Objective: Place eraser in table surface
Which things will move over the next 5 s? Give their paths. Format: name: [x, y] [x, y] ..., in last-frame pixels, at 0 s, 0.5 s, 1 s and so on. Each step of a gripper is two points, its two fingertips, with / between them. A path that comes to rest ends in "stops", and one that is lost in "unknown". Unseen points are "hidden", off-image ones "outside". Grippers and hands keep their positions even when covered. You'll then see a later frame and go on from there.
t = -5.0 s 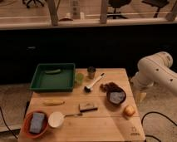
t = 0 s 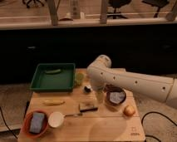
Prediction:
robot's right gripper: [99, 104]/[92, 87] [98, 104]/[91, 87] [98, 104]/[90, 88] [97, 105]/[89, 88] [97, 105]/[88, 89] [97, 106]/[88, 90] [96, 108]/[88, 92] [96, 109]/[88, 93] [96, 111]/[89, 95] [95, 110]/[89, 96] [95, 109]/[90, 99]

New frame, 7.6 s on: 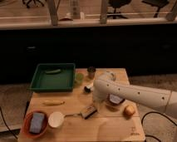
whiteboard eraser: [89, 112] [90, 113] [92, 114] [92, 114] [93, 114] [94, 115] [96, 116] [96, 116] [95, 118] [93, 118] [92, 118]
robot's right gripper: [95, 108]/[93, 104] [96, 108]/[95, 105] [97, 108]/[97, 107] [96, 106]/[95, 105] [95, 107]/[94, 106] [97, 108]/[96, 107] [99, 109]/[98, 108] [99, 109]/[98, 108] [98, 112]/[98, 111] [98, 113]/[97, 112] [100, 118]/[92, 108]

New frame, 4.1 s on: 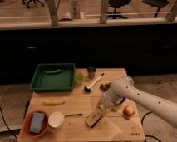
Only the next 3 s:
whiteboard eraser: [95, 118] [93, 118] [91, 118] stops
robot's right gripper: [98, 112]/[98, 111] [98, 114]/[96, 111] [100, 119]/[91, 107] [102, 121]/[89, 105] [103, 121]/[90, 105] [104, 120]/[91, 105] [104, 119]/[91, 105]

